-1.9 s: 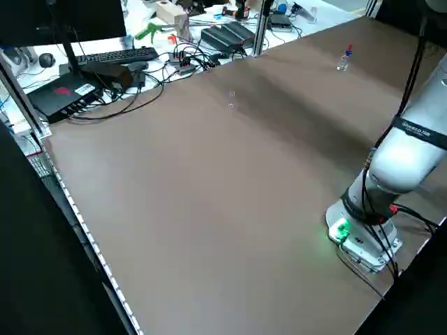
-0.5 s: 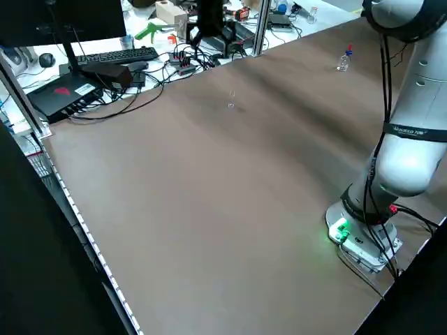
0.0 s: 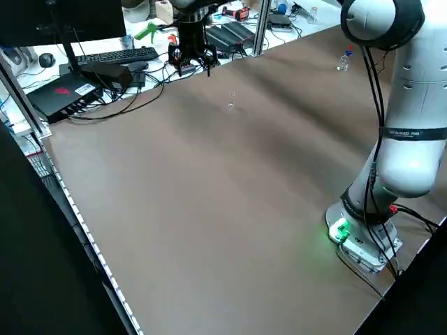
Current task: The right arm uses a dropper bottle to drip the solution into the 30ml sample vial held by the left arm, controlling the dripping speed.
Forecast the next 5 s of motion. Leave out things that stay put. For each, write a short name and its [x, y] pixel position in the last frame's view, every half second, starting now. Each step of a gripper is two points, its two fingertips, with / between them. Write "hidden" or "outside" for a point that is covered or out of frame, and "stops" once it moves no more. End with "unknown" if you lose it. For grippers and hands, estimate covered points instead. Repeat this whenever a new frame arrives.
left gripper: [180, 75]/[209, 76] [188, 78]/[216, 80] [197, 80]/[222, 84] [205, 83]/[229, 87] [211, 86]/[234, 91] [216, 88]/[239, 95] [219, 89]/[240, 97] [222, 91]/[241, 99] [224, 93]/[241, 100] [226, 95]/[238, 100] [228, 96]/[235, 100]
right gripper: outside outside outside [344, 35]/[362, 41] [343, 39]/[360, 46] [342, 43]/[359, 50] [343, 43]/[358, 50] [345, 44]/[356, 49] stops

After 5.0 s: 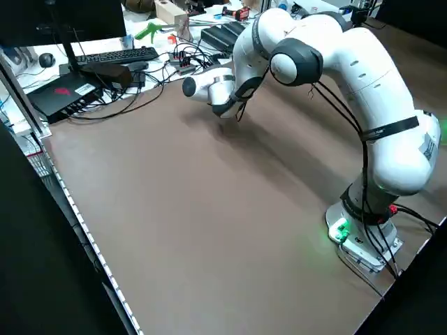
clear glass sample vial: hidden hidden hidden hidden hidden hidden hidden hidden [291, 62] [297, 60] [301, 60]
left gripper: [228, 96]/[235, 100] [228, 96]/[235, 100] [228, 96]/[235, 100] [228, 94]/[235, 97] [231, 89]/[238, 92] [239, 80]/[246, 83] [252, 72]/[259, 75] [272, 64]/[278, 68] [285, 64]/[291, 67] [294, 63]/[300, 65] [299, 62]/[304, 65]
right gripper: [348, 45]/[353, 48] [348, 45]/[353, 47] [348, 44]/[353, 47] [352, 35]/[357, 38] [356, 28]/[361, 31] [359, 23]/[364, 26] [361, 20]/[366, 23] [361, 20]/[365, 23] [358, 22]/[363, 25] [352, 19]/[357, 22] [337, 19]/[341, 22]

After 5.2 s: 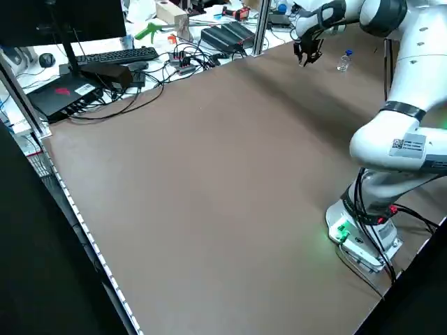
clear glass sample vial: [302, 60] [304, 59] [304, 59] [304, 59] [304, 59] [305, 59] [305, 59] [302, 59] [298, 59] [293, 59] [272, 65]
left gripper: [300, 63]/[305, 66] [301, 62]/[307, 66] [301, 62]/[307, 66] [302, 62]/[307, 66] [302, 62]/[307, 65] [302, 61]/[307, 65] [302, 61]/[307, 65] [299, 61]/[304, 65] [295, 61]/[300, 64] [291, 61]/[295, 65] [270, 66]/[275, 70]
right gripper: [329, 20]/[334, 22] [319, 27]/[324, 30] [317, 29]/[322, 32] [315, 31]/[320, 33] [315, 31]/[319, 33] [316, 31]/[319, 33] [316, 31]/[319, 33] [320, 29]/[324, 32] [324, 27]/[329, 30] [329, 26]/[334, 28] [339, 23]/[344, 25]

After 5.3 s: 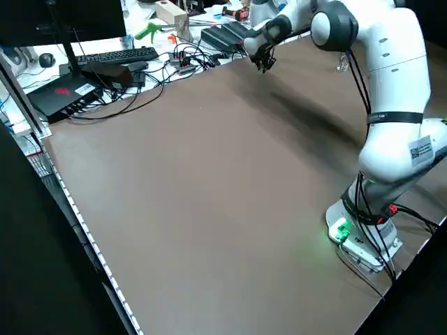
left gripper: [258, 69]/[264, 73] [247, 74]/[253, 78] [236, 80]/[242, 83] [235, 83]/[241, 87] [240, 85]/[246, 89] [245, 86]/[251, 89] [248, 86]/[254, 90] [251, 86]/[257, 90] [250, 85]/[259, 90] [245, 83]/[259, 89] [240, 81]/[260, 88]
right gripper: [345, 21]/[350, 24] [349, 22]/[354, 25] [354, 23]/[359, 26] [355, 25]/[360, 28] [355, 27]/[360, 30] [355, 28]/[360, 31] [353, 31]/[359, 34] [351, 36]/[356, 38] outside outside outside

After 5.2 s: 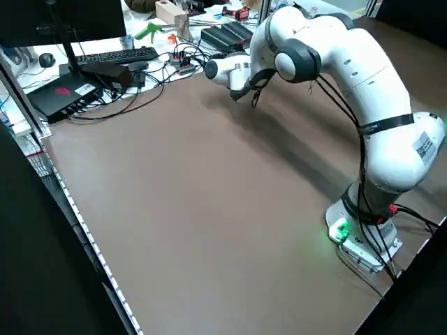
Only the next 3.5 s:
left gripper: [238, 80]/[260, 87] [231, 71]/[253, 78] [224, 63]/[246, 69] [221, 51]/[245, 50] [227, 38]/[250, 35] [239, 26]/[259, 22] [242, 23]/[262, 19] [244, 21]/[265, 16]

